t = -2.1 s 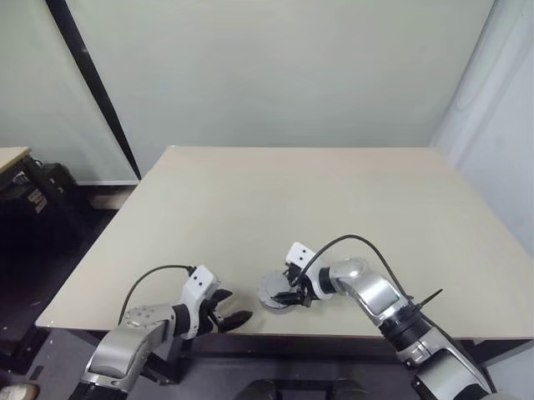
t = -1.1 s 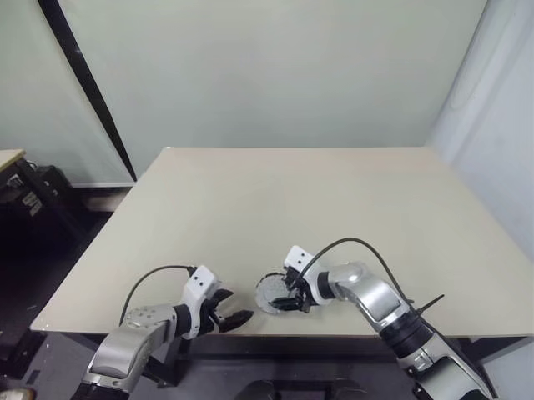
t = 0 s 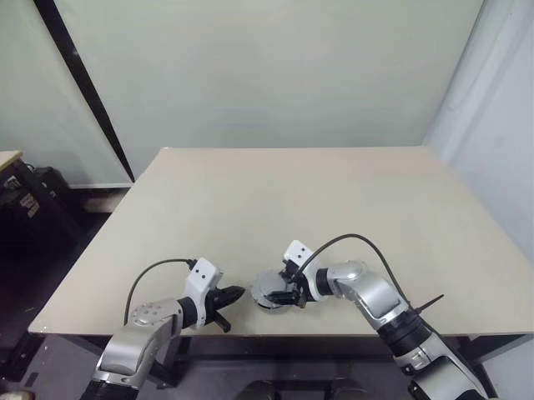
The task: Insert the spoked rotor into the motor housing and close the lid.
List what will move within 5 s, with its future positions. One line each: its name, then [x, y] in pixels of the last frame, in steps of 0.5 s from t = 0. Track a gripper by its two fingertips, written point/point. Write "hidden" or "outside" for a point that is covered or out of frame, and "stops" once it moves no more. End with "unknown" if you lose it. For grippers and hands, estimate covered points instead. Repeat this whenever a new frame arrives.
left gripper: [245, 289]/[237, 298] [246, 289]/[238, 298] [246, 290]/[239, 298] [247, 290]/[239, 298] [252, 289]/[245, 297] [259, 283]/[251, 291] [259, 285]/[251, 292] stops
right gripper: [264, 297]/[279, 274] [264, 297]/[277, 275] [264, 298]/[274, 278] [264, 299]/[272, 281] [264, 299]/[273, 281] [268, 299]/[275, 281] [270, 300]/[276, 281] [272, 281]/[287, 266] [279, 272]/[298, 268] [284, 279]/[300, 290] [282, 282]/[294, 294]

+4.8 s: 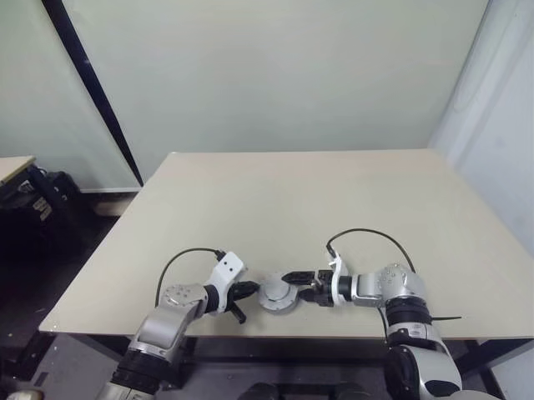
gray round lid: [278, 292] [275, 291] [273, 291] [272, 281] [266, 277] [260, 272] [260, 272] [258, 278] [256, 284] stops
gray motor housing: [279, 295] [275, 295] [274, 295] [273, 285] [267, 281] [261, 277] [261, 277] [259, 282] [258, 288] stops
left gripper: [259, 286]/[253, 292] [259, 288]/[252, 294] [258, 290]/[252, 284] [238, 274]/[217, 274] [242, 268]/[228, 273] [247, 262]/[239, 272] [249, 258]/[245, 270] [232, 251]/[228, 263] [215, 243]/[211, 256] [223, 267]/[217, 282] [232, 282]/[224, 298]
right gripper: [281, 278]/[297, 293] [283, 287]/[290, 294] [282, 287]/[290, 294] [284, 277]/[288, 285] [279, 271]/[283, 281] [273, 266]/[278, 278] [275, 260]/[281, 274] [280, 255]/[286, 266] [286, 251]/[291, 258] [284, 264]/[290, 272] [282, 273]/[288, 280]

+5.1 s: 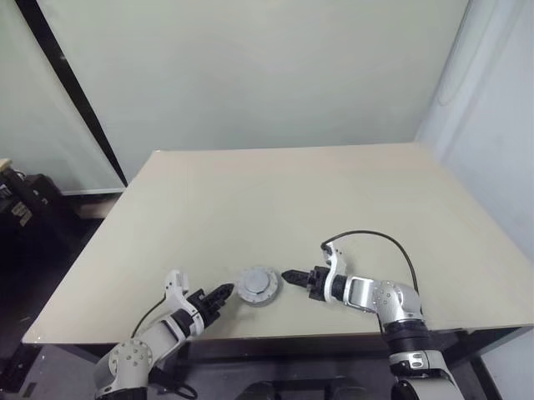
gray round lid: [257, 284] [258, 284] [258, 284] [258, 283] [257, 283] [255, 283] [253, 282] [253, 282] [251, 274] [248, 262] [246, 263]
gray motor housing: [258, 288] [258, 287] [259, 287] [259, 287] [258, 287] [256, 286] [254, 285] [254, 286] [251, 278] [248, 267] [247, 267]
left gripper: [234, 285]/[225, 301] [238, 282]/[232, 297] [242, 279]/[239, 294] [244, 277]/[243, 292] [243, 277]/[243, 292] [241, 277]/[241, 292] [239, 277]/[239, 291] [239, 278]/[233, 293] [234, 268]/[227, 284] [228, 256]/[221, 273] [240, 254]/[234, 271]
right gripper: [281, 274]/[288, 281] [273, 275]/[283, 283] [264, 275]/[279, 285] [258, 276]/[275, 287] [256, 274]/[275, 288] [258, 279]/[273, 291] [262, 279]/[272, 288] [262, 279]/[272, 288] [261, 272]/[271, 281] [261, 262]/[269, 272] [259, 261]/[266, 272]

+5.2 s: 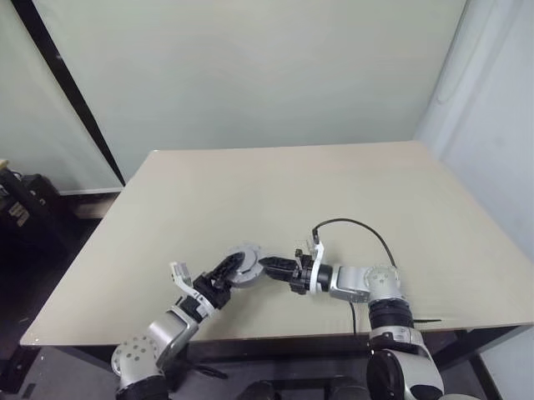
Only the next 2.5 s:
gray round lid: [245, 263] [249, 265] [207, 257] [172, 257] [168, 265] [167, 267]
gray motor housing: [246, 267] [250, 270] [208, 261] [175, 260] [171, 268] [170, 269]
left gripper: [244, 253]/[239, 270] [245, 255]/[241, 272] [205, 247]/[204, 264] [175, 245]/[177, 264] [159, 257]/[165, 272] [219, 244]/[197, 241]
right gripper: [258, 261]/[265, 272] [260, 253]/[270, 268] [256, 258]/[274, 259] [255, 268]/[277, 254] [257, 275]/[278, 258] [290, 261]/[311, 246]

